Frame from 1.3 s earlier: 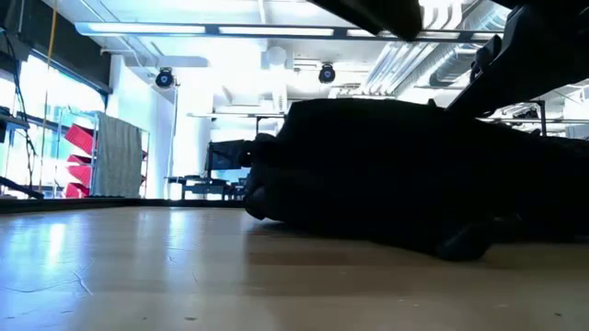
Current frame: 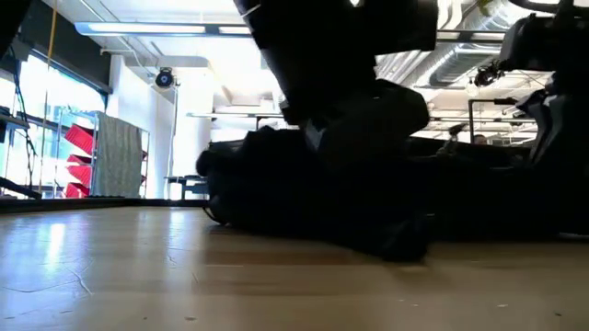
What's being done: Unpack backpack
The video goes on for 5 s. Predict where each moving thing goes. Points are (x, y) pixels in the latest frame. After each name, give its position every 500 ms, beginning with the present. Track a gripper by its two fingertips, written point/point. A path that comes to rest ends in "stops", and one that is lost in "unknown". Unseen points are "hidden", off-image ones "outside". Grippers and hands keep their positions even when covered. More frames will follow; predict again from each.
black backpack: (394, 185) (364, 186) (353, 187) (337, 188) (331, 188) stops
left gripper: (383, 199)/(374, 195) (342, 203)/(334, 200) (306, 207)/(298, 204) (274, 211)/(267, 209) (267, 211)/(260, 209) outside outside outside (145, 87)/(144, 82) (146, 84)/(145, 79) (146, 81)/(145, 75)
right gripper: (534, 189)/(529, 185) (525, 194)/(519, 190) (492, 199)/(486, 195) (462, 204)/(456, 200) (466, 194)/(460, 190) (491, 144)/(487, 139) (516, 94)/(514, 88) (491, 82)/(489, 76) (465, 69)/(465, 64) (453, 94)/(454, 89) (457, 105)/(458, 100)

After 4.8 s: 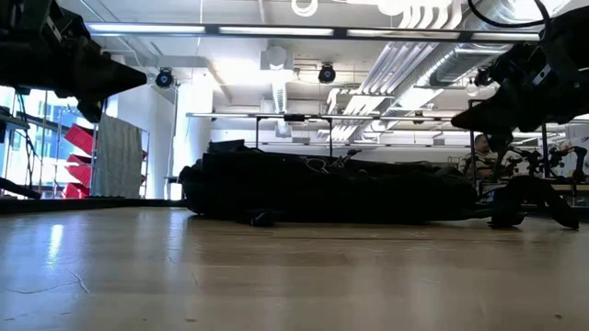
left gripper: (146, 81)/(145, 75) (146, 81)/(145, 75) (155, 105)/(154, 99) (153, 86)/(152, 81) (154, 87)/(153, 82) (139, 73)/(137, 67) (140, 66)/(138, 61) (136, 74)/(135, 68) (135, 62)/(134, 56) (144, 73)/(142, 67) (144, 74)/(143, 68)
right gripper: (451, 124)/(452, 119) (466, 77)/(467, 72) (465, 76)/(466, 71) (465, 78)/(466, 73) stops

